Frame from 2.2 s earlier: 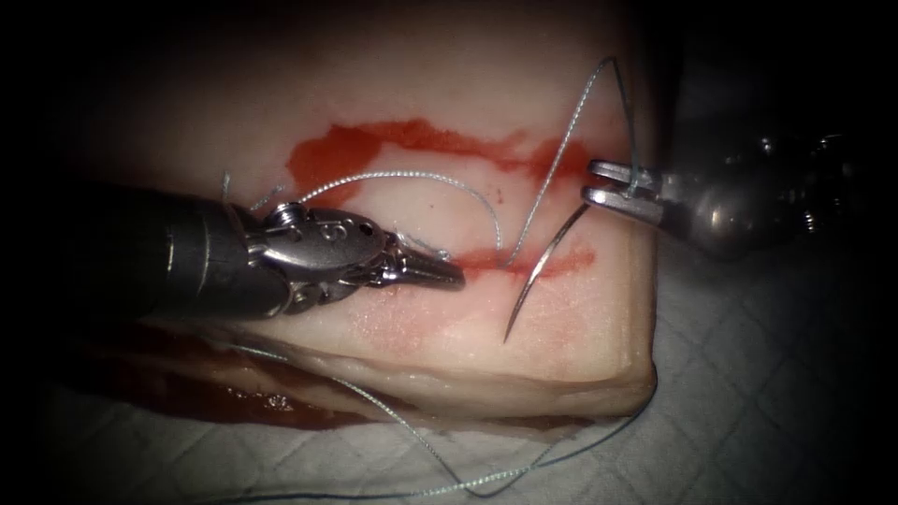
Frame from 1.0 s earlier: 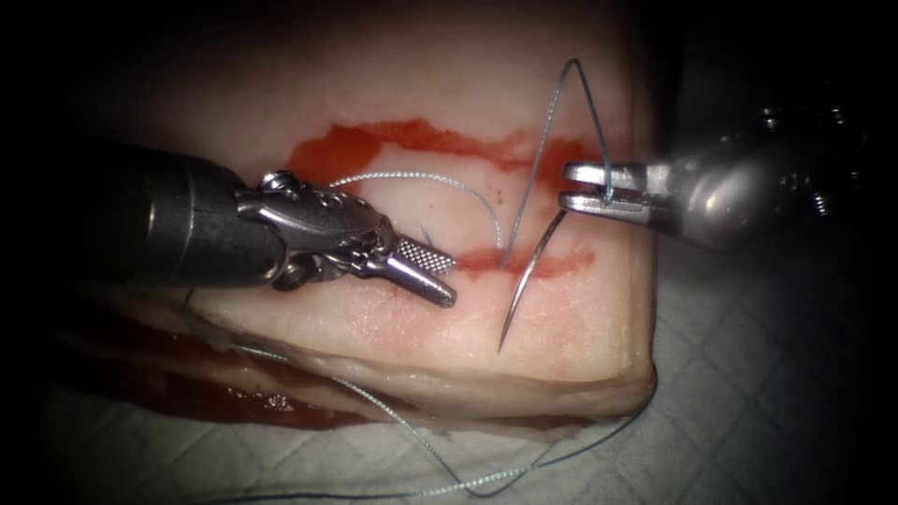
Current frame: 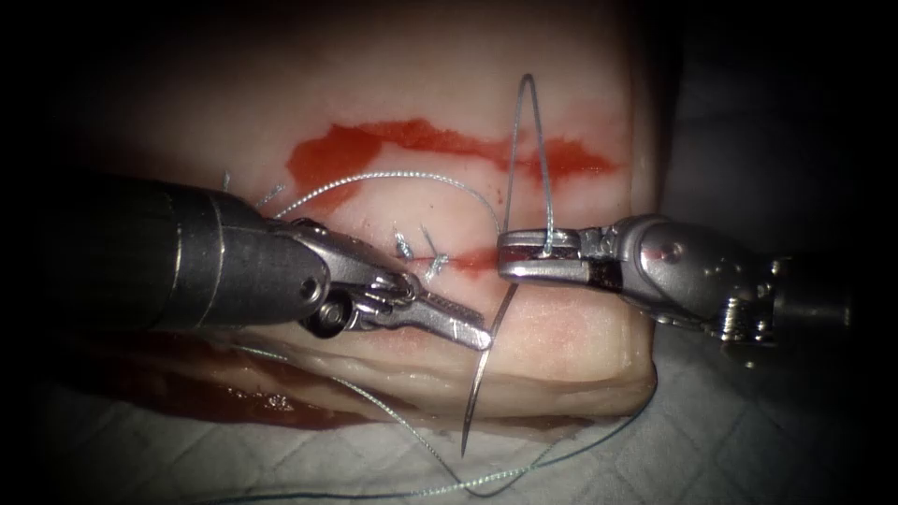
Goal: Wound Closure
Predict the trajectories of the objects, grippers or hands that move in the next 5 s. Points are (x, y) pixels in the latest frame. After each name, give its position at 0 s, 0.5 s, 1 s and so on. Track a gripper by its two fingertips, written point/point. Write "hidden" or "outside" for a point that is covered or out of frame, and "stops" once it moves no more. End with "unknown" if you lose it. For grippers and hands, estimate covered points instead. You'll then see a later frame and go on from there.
curved suture needle: (485, 356) (501, 358) (501, 335) (500, 322) (510, 310) (528, 277) (532, 256) (538, 250) (540, 239) (530, 226) (519, 213)
left gripper: (483, 321)/(490, 342) (508, 332)/(514, 349) (510, 324)/(511, 331) (507, 313)/(508, 320) (506, 302)/(509, 317) (467, 241)/(479, 294) (485, 280)/(487, 289) (498, 272)/(500, 282) (495, 258)/(496, 266) (491, 257)/(489, 264) (487, 256)/(482, 262)
right gripper: (500, 241)/(500, 268) (501, 238)/(501, 267) (506, 216)/(504, 248) (520, 194)/(512, 233) (532, 190)/(524, 215) (567, 158)/(556, 183) (573, 140)/(562, 166) (567, 139)/(556, 166) (558, 133)/(549, 161) (537, 123)/(529, 148) (516, 113)/(509, 135)

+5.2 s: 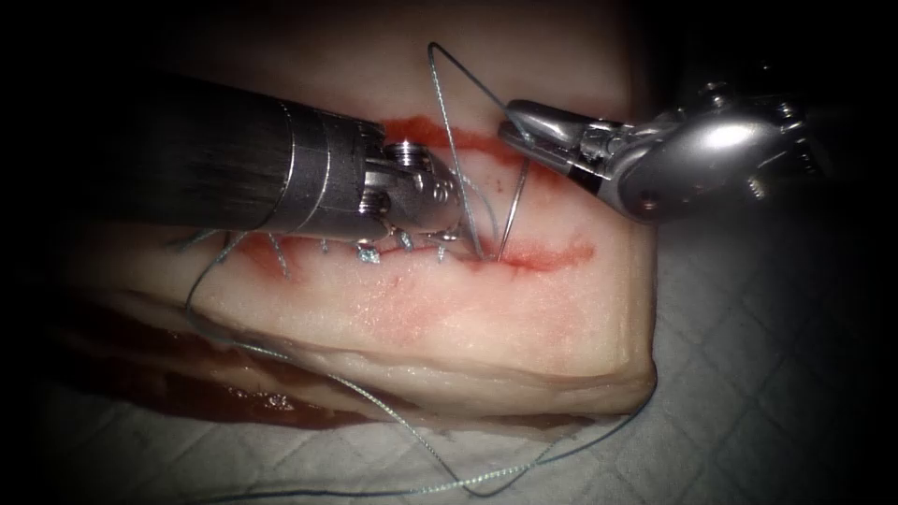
curved suture needle: (515, 208) (518, 207) (513, 216) (512, 224) (524, 214) (533, 204) (519, 210) (513, 214) (516, 212) (526, 204) (533, 202)
left gripper: (485, 255)/(480, 261) (487, 263)/(482, 270) (487, 271)/(481, 279) (485, 267)/(479, 276) (489, 257)/(482, 264) (490, 269)/(482, 277) (490, 272)/(482, 280) stops
right gripper: (508, 109)/(501, 130) (504, 120)/(498, 140) (496, 135)/(490, 155) (491, 142)/(486, 162) (506, 129)/(501, 149) (517, 116)/(510, 137) (499, 129)/(495, 150) (494, 132)/(489, 153) (500, 125)/(494, 146) (510, 116)/(504, 137) (519, 113)/(512, 134)

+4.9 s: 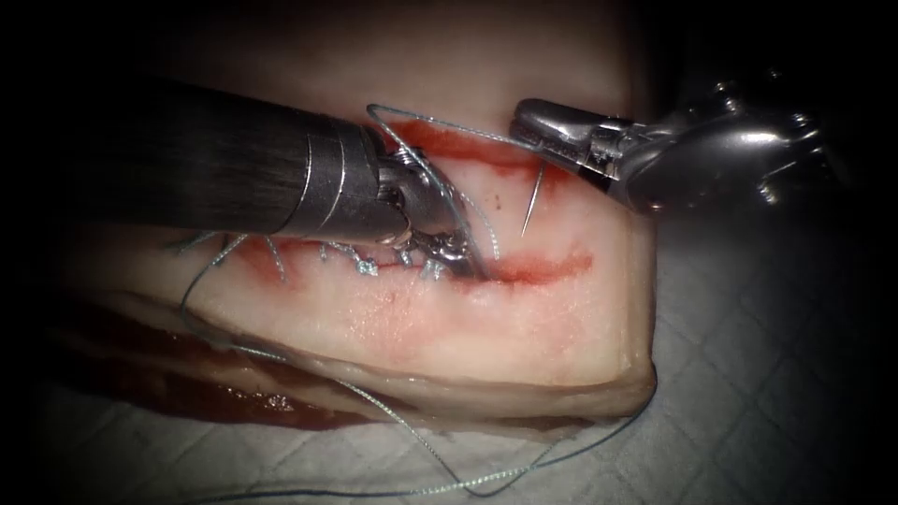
curved suture needle: (535, 196) (529, 224) (507, 236) (505, 234) (505, 242) (504, 242) (501, 237) (503, 236) (497, 238) stops
right gripper: (519, 108)/(512, 129) (519, 133)/(514, 154) (492, 144)/(488, 166) (491, 139)/(485, 160) (487, 152)/(482, 173) (486, 149)/(482, 170) (488, 136)/(483, 157) (492, 131)/(486, 152) (483, 137)/(479, 158) stops

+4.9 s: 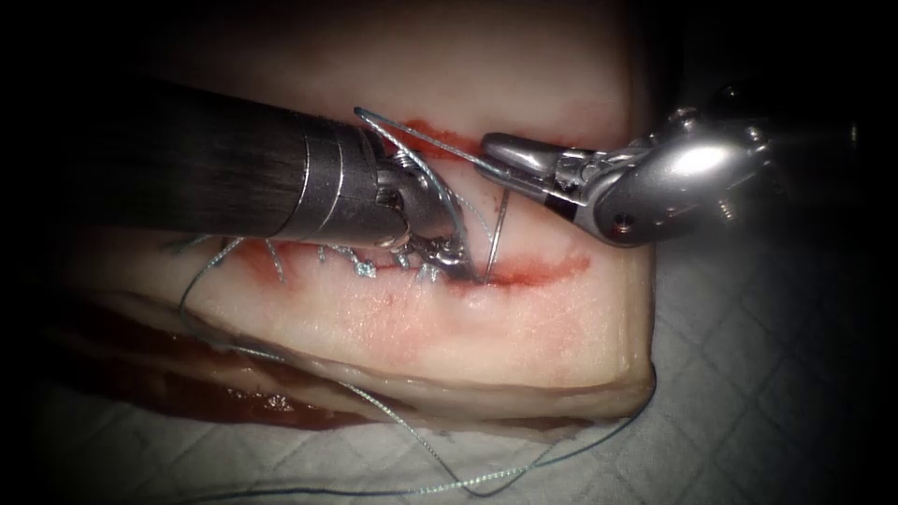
curved suture needle: (495, 240) (501, 235) (496, 236) (490, 242) (488, 246) (492, 247) (495, 263) (494, 275) (490, 276) (485, 277) (482, 278)
left gripper: (478, 278)/(471, 285) (478, 278)/(471, 285) (477, 278)/(470, 285) (476, 278)/(469, 285) (474, 279)/(469, 286) (472, 274)/(467, 288) (447, 249)/(433, 305) (387, 224)/(339, 316) (425, 249)/(384, 325) (463, 274)/(430, 335) (494, 298)/(470, 341)
right gripper: (484, 143)/(478, 166) (493, 136)/(487, 159) (486, 136)/(481, 158) (486, 142)/(478, 165) (488, 148)/(479, 170) (493, 145)/(484, 168) (500, 152)/(492, 178) (509, 156)/(500, 179) (507, 158)/(498, 180) (505, 161)/(496, 182) (515, 154)/(496, 183)

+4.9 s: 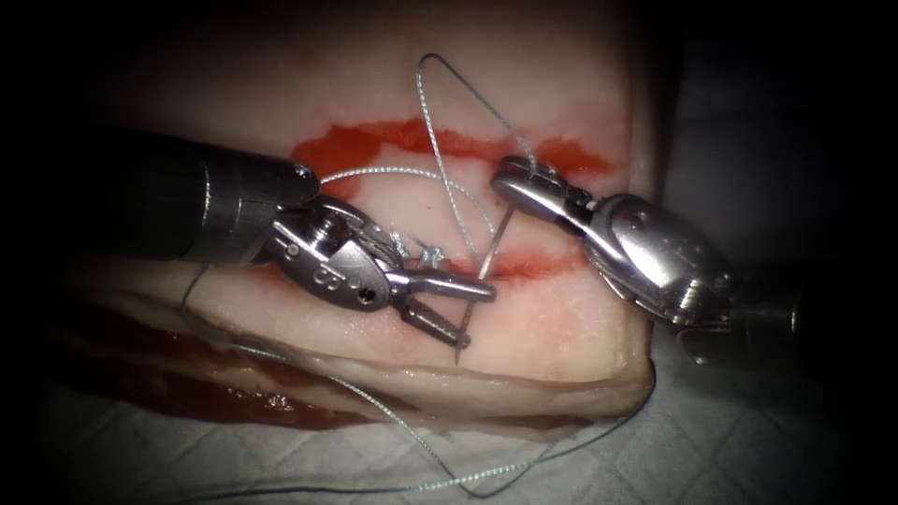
curved suture needle: (481, 278) (485, 278) (462, 281) (352, 189) (376, 91) hidden hidden (175, 178) (149, 278) (123, 379) (126, 379)
teal braided suture thread: (413, 306) (410, 314) (407, 339) (407, 344) (411, 332) (446, 310) (437, 339) (428, 368) (405, 380) (382, 393) (387, 389)
left gripper: (494, 295)/(466, 342) (492, 314)/(485, 337) (480, 272)/(480, 281) (379, 95)/(387, 122) (377, 8)/(380, 20) outside outside (150, 114)/(152, 123) (131, 239)/(131, 248) (112, 365)/(109, 373) (118, 367)/(115, 375)
right gripper: (504, 163)/(494, 184) (560, 119)/(504, 182) (589, 98)/(526, 160) (536, 122)/(480, 195) (386, 306)/(387, 320) (442, 492)/(449, 503) (512, 455)/(513, 497) (582, 418)/(577, 490) (536, 393)/(523, 411) (490, 369)/(469, 332) (472, 333)/(454, 292)

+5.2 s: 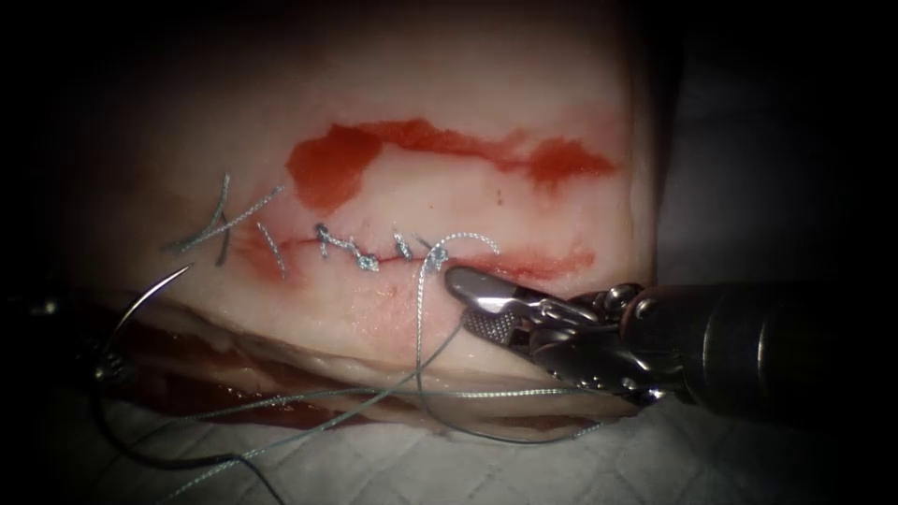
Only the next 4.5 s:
curved suture needle: (128, 379) (129, 379) (143, 361) (147, 349) (156, 339) (166, 328) (176, 327) (184, 325) stops
teal braided suture thread: (389, 387) (387, 373) (456, 317) (425, 299) (439, 309) (453, 318) (456, 318) stops
left gripper: (121, 368)/(118, 376) (119, 369)/(116, 377) (133, 345)/(130, 353) (143, 332)/(140, 341) (149, 322)/(147, 330) (156, 311)/(153, 320) (170, 311)/(167, 319) (179, 313)/(176, 321) stops
right gripper: (464, 318)/(448, 276) (501, 272)/(498, 262) (804, 157)/(805, 147) outside outside (676, 328)/(655, 348) (567, 343)/(529, 375) (491, 329)/(472, 348) (483, 327)/(482, 337) (523, 314)/(525, 324)

